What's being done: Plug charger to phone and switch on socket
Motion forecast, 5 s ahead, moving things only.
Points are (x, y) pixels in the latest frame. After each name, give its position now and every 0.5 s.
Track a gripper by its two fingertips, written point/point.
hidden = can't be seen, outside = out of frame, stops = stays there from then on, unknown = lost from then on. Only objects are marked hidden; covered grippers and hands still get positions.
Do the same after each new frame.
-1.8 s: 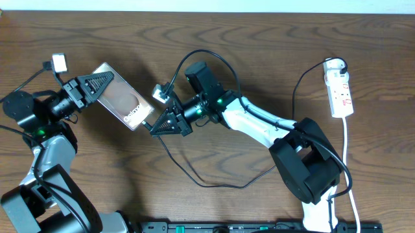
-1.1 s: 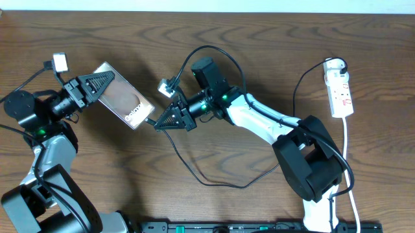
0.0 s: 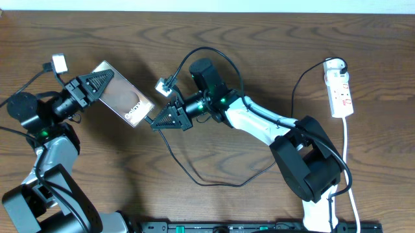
Galaxy smartphone: (123, 94) (119, 98) (112, 104) (116, 113) (128, 127) (133, 139) (134, 147) (134, 152) (135, 154) (135, 156) (136, 158)
black charger cable: (269, 168) (268, 167) (267, 166) (271, 169) (279, 176) (283, 181) (285, 183) stops
robot's left gripper: (112, 73)/(112, 73) (120, 81)/(120, 81) (99, 82)/(99, 82) (106, 94)/(106, 94) (114, 109)/(114, 109) (119, 125)/(119, 124) (120, 138)/(120, 137) (121, 142)/(121, 139) (121, 144)/(122, 136) (122, 146)/(123, 132) (123, 148)/(124, 129)
robot's right gripper: (152, 125)/(152, 125) (149, 130)/(152, 115) (147, 124)/(154, 112) (173, 95)/(191, 91) (201, 99)/(229, 95) (203, 102)/(230, 97) stops

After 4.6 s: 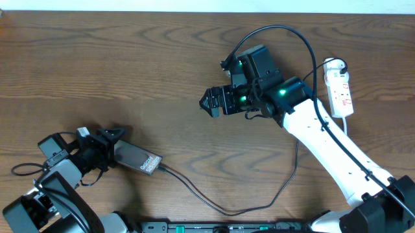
Galaxy smartphone: (135, 157) (136, 158) (130, 152) (126, 149) (126, 150) (126, 151) (126, 152) stops
robot's left gripper: (122, 146)/(123, 130) (123, 148)/(124, 128) (115, 141)/(118, 122) (107, 137)/(112, 118) (107, 144)/(112, 123) (105, 151)/(110, 129) (105, 155)/(110, 132) (105, 161)/(111, 137) (103, 165)/(110, 141) (92, 167)/(102, 142) (69, 153)/(84, 129)

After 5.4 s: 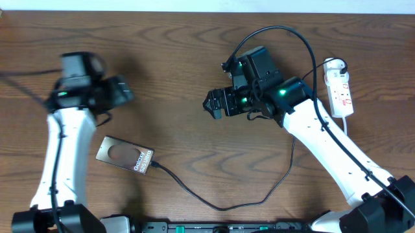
robot's left gripper: (100, 102)/(126, 89) (140, 96)/(169, 97) stops
robot's right gripper: (205, 105)/(234, 98) (221, 92)/(250, 90) (296, 57)/(327, 62) (354, 67)/(378, 76) (344, 79)/(366, 86) (345, 76)/(366, 84) (333, 80)/(354, 89) (328, 79)/(349, 84) (328, 75)/(350, 80) (330, 75)/(353, 81) (327, 76)/(347, 83)

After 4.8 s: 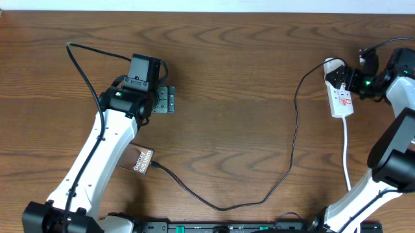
robot's left gripper: (139, 96)/(168, 97) (139, 96)/(168, 97) (139, 96)/(168, 97) (139, 96)/(168, 97) (139, 96)/(168, 97) (139, 96)/(168, 97) (139, 96)/(168, 97) (138, 96)/(168, 97) (128, 94)/(158, 95) (128, 95)/(158, 96) (121, 100)/(153, 97)
robot's right gripper: (328, 76)/(349, 83) (325, 74)/(346, 82) (324, 74)/(345, 83) (323, 76)/(344, 85) (327, 79)/(349, 92) (344, 69)/(375, 83) (332, 77)/(364, 91) stops

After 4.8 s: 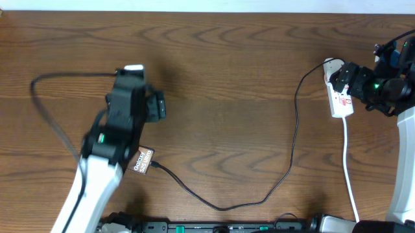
robot's left gripper: (126, 95)/(157, 94) (111, 109)/(143, 107) (99, 122)/(130, 120) (104, 135)/(133, 130) stops
robot's right gripper: (332, 77)/(364, 92) (333, 77)/(364, 92) (333, 77)/(364, 92) (333, 77)/(364, 92) (333, 77)/(364, 92) (333, 77)/(364, 92) (333, 77)/(364, 92) (331, 60)/(367, 69) (297, 93)/(334, 87) (288, 128)/(323, 122) (290, 135)/(324, 130)

